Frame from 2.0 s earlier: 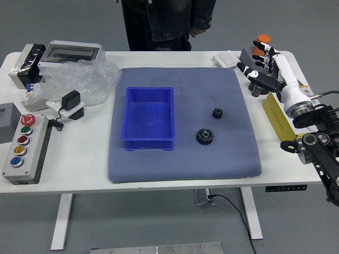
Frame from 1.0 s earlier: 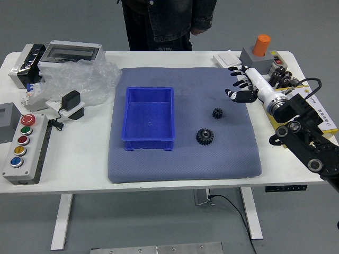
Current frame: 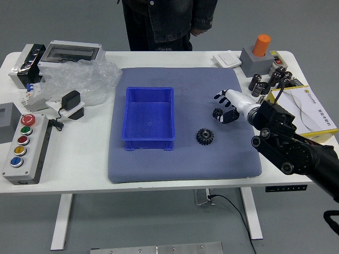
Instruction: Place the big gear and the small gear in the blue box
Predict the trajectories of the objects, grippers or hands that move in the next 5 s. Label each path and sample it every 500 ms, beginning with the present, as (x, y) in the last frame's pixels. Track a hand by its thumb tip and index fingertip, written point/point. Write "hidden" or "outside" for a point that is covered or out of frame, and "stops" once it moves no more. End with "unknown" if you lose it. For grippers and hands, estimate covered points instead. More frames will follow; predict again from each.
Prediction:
white and black five-fingered robot hand: (217, 117)/(215, 98) (216, 118)/(214, 102) (215, 119)/(213, 104) (214, 118)/(213, 106) (214, 118)/(213, 108) (216, 118)/(214, 108) (217, 116)/(215, 105) (218, 114)/(215, 103) stops

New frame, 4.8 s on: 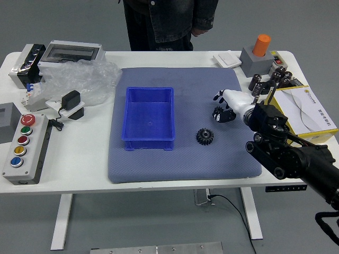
white and black five-fingered robot hand: (214, 115)/(214, 99) (214, 118)/(215, 102) (216, 118)/(216, 106) (216, 118)/(215, 109) (217, 119)/(216, 109) (218, 119)/(216, 108) (218, 118)/(218, 104) (217, 116)/(217, 103) (217, 117)/(217, 106) (217, 117)/(217, 104) (215, 119)/(216, 108)

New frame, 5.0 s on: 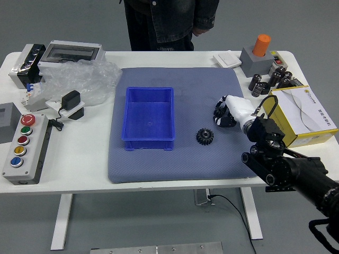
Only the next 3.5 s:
small black gear: (218, 113) (218, 113) (216, 112) (216, 106) (197, 94) (174, 88) (152, 116) (153, 136)
white and black five-fingered robot hand: (215, 119)/(216, 108) (214, 118)/(216, 107) (215, 116)/(216, 106) (215, 111)/(216, 101) (196, 99)/(197, 88) (173, 94)/(174, 80) (149, 109)/(151, 96) (147, 108)/(154, 88)

